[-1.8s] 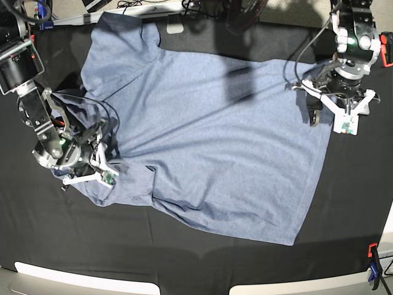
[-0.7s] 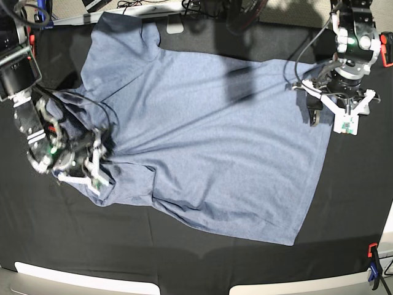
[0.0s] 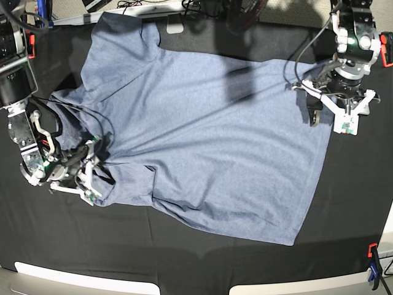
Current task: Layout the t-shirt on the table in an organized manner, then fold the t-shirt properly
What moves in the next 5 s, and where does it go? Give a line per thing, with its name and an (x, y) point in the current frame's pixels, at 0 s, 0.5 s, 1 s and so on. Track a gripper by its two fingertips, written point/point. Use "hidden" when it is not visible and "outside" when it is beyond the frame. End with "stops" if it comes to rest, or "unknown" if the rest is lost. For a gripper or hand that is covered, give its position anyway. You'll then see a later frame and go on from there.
robot's right gripper: (97, 163)/(88, 172) (100, 161)/(91, 169) (98, 173)/(95, 176) (101, 208)/(100, 209) (88, 179)/(80, 187) (99, 168)/(91, 174) (99, 164)/(91, 170) (97, 166)/(96, 167) (96, 199)/(96, 199) (136, 290)/outside (113, 277)/(97, 285)

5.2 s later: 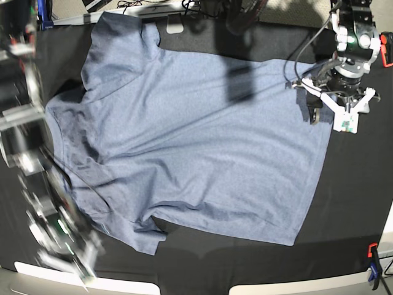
blue t-shirt: (190, 136) (190, 136) (190, 136) (190, 136) (190, 136) (190, 136) (192, 137) (197, 137) (200, 137) stops
robot's left gripper: (338, 126)/(316, 123) (337, 133)/(316, 132) (330, 184)/(311, 185) (325, 225)/(309, 229) (319, 201)/(304, 206) (304, 197)/(302, 197) (305, 199)/(296, 202) (317, 201)/(316, 201) (344, 196)/(344, 196) (350, 188)/(340, 191) (375, 116)/(366, 119)
robot's right gripper: (89, 253)/(74, 260) (42, 188)/(27, 192) (56, 130)/(41, 132) (100, 118)/(84, 120) (105, 117)/(89, 119) (107, 117)/(91, 119) (107, 117)/(91, 119) (107, 116)/(92, 119) (107, 117)/(91, 119) (112, 126)/(96, 130) (113, 123)/(96, 127)

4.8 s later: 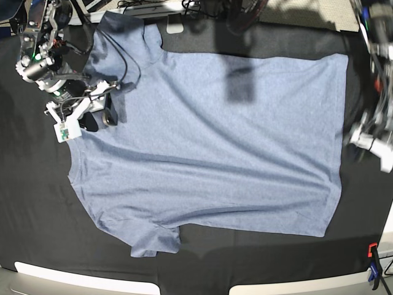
blue t-shirt: (201, 137) (201, 137) (201, 137) (201, 137) (205, 134) (208, 131) (208, 131) (208, 131) (208, 131) (208, 133) (209, 136)
robot's left gripper: (365, 155)/(355, 157) (368, 86)/(359, 89) (351, 72)/(341, 73) (346, 67)/(337, 68) (356, 56)/(356, 56) (364, 57)/(364, 57) (363, 59)/(363, 60) (363, 59)/(363, 60) (363, 59)/(363, 59) (363, 52)/(363, 52) (367, 57)/(367, 57)
robot's right gripper: (113, 123)/(96, 128) (113, 123)/(96, 127) (113, 123)/(96, 127) (113, 122)/(96, 127) (113, 120)/(96, 124) (109, 81)/(93, 86) (90, 39)/(73, 43) (111, 33)/(94, 36) (123, 38)/(120, 38) (121, 17)/(120, 17) (121, 16)/(121, 16)

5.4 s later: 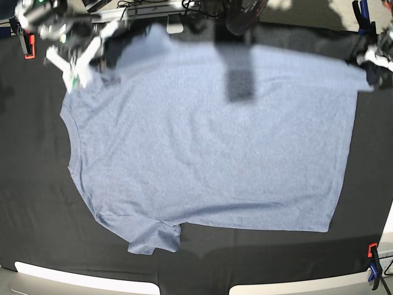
blue t-shirt: (209, 138) (206, 147) (203, 155) (200, 162) stops
robot's left gripper: (374, 88)/(374, 88) (364, 131)/(364, 131) (357, 141)/(357, 141) (363, 147)/(363, 147) (365, 142)/(355, 144) (359, 121)/(350, 124) (361, 131)/(349, 131) (361, 118)/(350, 119) (347, 113)/(343, 114) stops
robot's right gripper: (107, 70)/(106, 70) (97, 118)/(96, 118) (98, 131)/(97, 131) (107, 135)/(106, 135) (113, 131)/(98, 138) (115, 136)/(99, 143) (115, 136)/(99, 143) (115, 135)/(99, 142) (116, 134)/(100, 141) (110, 93)/(97, 105) (91, 77)/(82, 90)

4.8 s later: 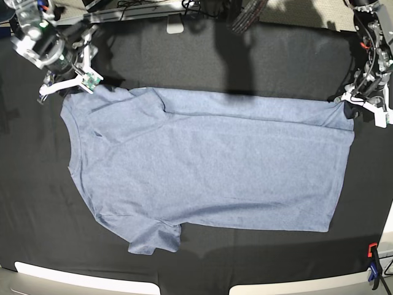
blue t-shirt: (200, 162) (200, 162) (200, 159) (204, 152) (204, 152) (201, 144) (196, 130) (193, 120) stops
robot's left gripper: (345, 114)/(345, 114) (345, 113)/(344, 114) (342, 104)/(341, 104) (353, 93)/(352, 93) (353, 94)/(352, 94) (353, 94)/(352, 95) (350, 90)/(349, 90) (356, 78)/(355, 78) (361, 71)/(349, 71) (367, 84)/(354, 84) (374, 124)/(362, 126)
robot's right gripper: (92, 78)/(81, 92) (91, 93)/(82, 106) (70, 84)/(68, 88) (66, 68)/(58, 79) (76, 83)/(65, 97) (74, 95)/(74, 95) (55, 64)/(55, 64) (53, 44)/(53, 45) (59, 40)/(54, 49) (63, 78)/(56, 87) (78, 118)/(69, 125)

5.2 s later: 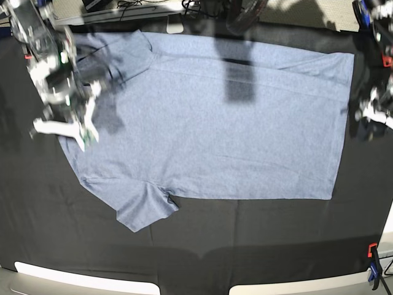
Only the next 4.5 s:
robot's left gripper: (373, 138)/(362, 141) (355, 170)/(343, 172) (344, 191)/(332, 193) (333, 188)/(321, 190) (321, 186)/(320, 186) stops
robot's right gripper: (86, 137)/(77, 143) (75, 182)/(65, 181) (82, 177)/(67, 177) (82, 180)/(67, 180) (87, 196)/(64, 196) (89, 211)/(70, 206) (101, 206)/(80, 204) (103, 207)/(82, 205) (104, 197)/(83, 195) (105, 189)/(84, 188)

